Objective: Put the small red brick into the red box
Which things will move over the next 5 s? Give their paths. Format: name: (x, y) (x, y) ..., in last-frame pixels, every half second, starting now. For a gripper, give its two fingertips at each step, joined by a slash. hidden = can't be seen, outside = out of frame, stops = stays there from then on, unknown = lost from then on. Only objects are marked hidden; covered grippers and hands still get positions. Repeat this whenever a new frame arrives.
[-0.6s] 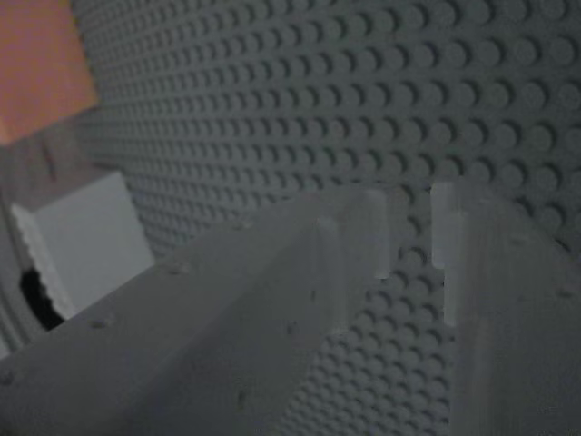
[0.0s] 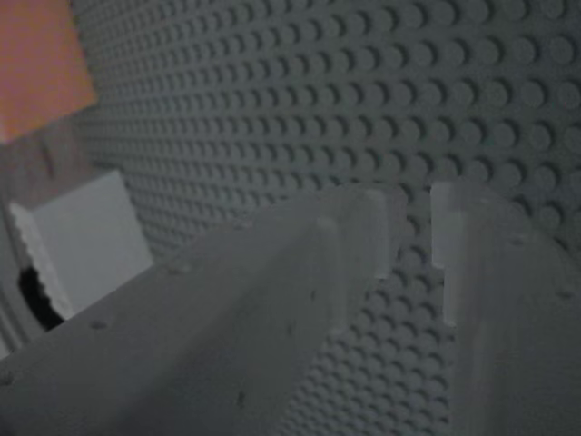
small red brick: hidden hidden (271, 110) (296, 122) (327, 138) (359, 153) (366, 190) (366, 198) (366, 199) (366, 199) hidden
gripper: (398, 223)/(434, 223) (319, 217)/(434, 223) (241, 212)/(434, 223) (233, 211)/(434, 223) (243, 212)/(434, 223) (253, 213)/(434, 223) (291, 217)/(434, 223) (300, 218)/(434, 223) (300, 218)/(434, 223) (300, 218)/(434, 223) (289, 217)/(434, 223)

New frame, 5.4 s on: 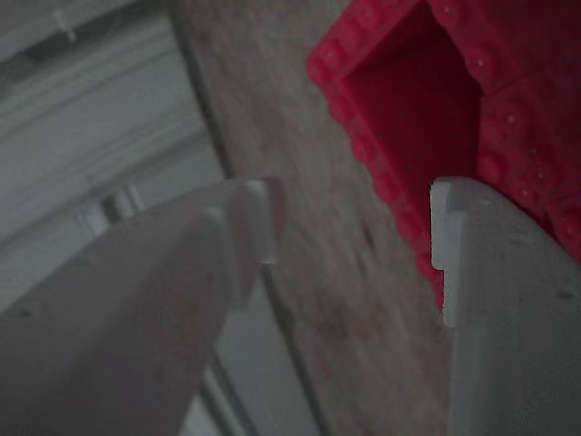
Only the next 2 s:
gripper: (281, 215)/(434, 223) (340, 219)/(434, 223) (398, 223)/(434, 223) stops

